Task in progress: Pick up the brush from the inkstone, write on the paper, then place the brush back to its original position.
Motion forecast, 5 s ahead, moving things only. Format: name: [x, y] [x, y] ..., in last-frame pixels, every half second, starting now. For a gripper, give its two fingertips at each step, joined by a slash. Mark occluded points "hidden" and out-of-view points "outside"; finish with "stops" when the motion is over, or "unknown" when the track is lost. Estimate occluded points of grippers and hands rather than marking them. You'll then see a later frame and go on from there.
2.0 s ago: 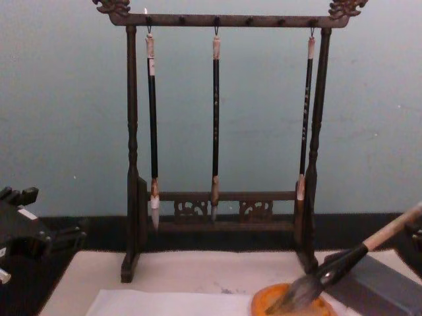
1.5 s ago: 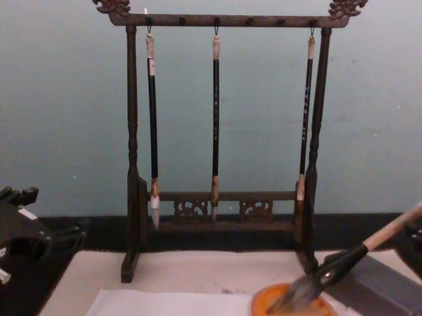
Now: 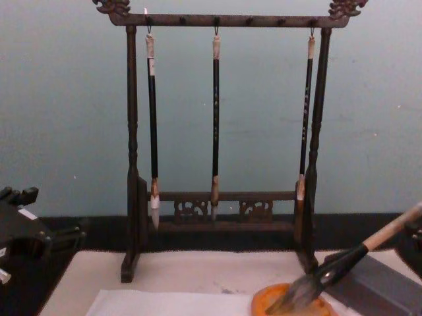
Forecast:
large calligraphy brush with wooden handle: [355, 254] [355, 254] [355, 254] [355, 254] [355, 254] [355, 254] [355, 254] [355, 254] [355, 254] [354, 254] [353, 244]
right gripper: [410, 227]/[421, 247] [410, 225]/[421, 247] [409, 216]/[421, 247] [408, 205]/[421, 247] [388, 201]/[418, 242] [376, 197]/[412, 238] [377, 201]/[409, 239] [379, 204]/[404, 238] [382, 209]/[400, 232] [387, 214]/[401, 227] [388, 204]/[400, 214]

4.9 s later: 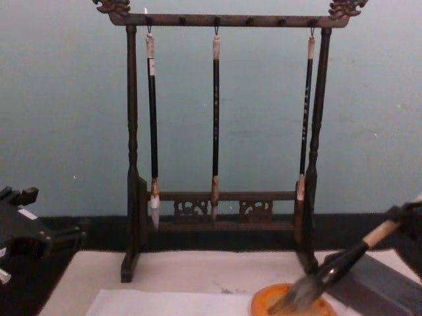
large calligraphy brush with wooden handle: [354, 251] [349, 213] [327, 179] [290, 189] [253, 198] [237, 219] [236, 224] [237, 224] [238, 229] [239, 234] [240, 237]
right gripper: [389, 212]/[402, 222] [382, 172]/[395, 182] [357, 125]/[353, 132] [313, 133]/[308, 139] [268, 142]/[262, 145] [251, 162]/[244, 165] [250, 168]/[242, 172] [250, 169]/[242, 172] [251, 172]/[243, 176] [252, 176]/[243, 180] [253, 177]/[244, 182]

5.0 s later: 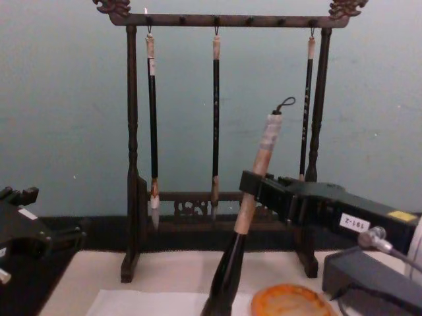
large calligraphy brush with wooden handle: [240, 237] [250, 211] [311, 172] [361, 184] [364, 212] [365, 228] [364, 235] [362, 241] [360, 248] [357, 251] [356, 252]
right gripper: [253, 177]/[244, 182] [265, 151]/[256, 155] [336, 119]/[328, 122] [392, 136]/[404, 145] [398, 170]/[410, 180] [398, 190]/[411, 200] [397, 199]/[410, 208] [394, 205]/[408, 215] [392, 212]/[406, 221] [390, 215]/[405, 224] [388, 209]/[410, 229]

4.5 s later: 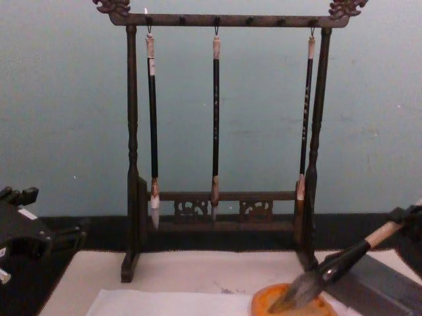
right gripper: [390, 215]/[405, 224] [388, 209]/[410, 229] [386, 202]/[415, 235] [385, 198]/[420, 239] [389, 199]/[421, 240] [404, 203]/[421, 241] [419, 191]/[393, 220] [421, 203]/[375, 235] [421, 207]/[373, 240] stops

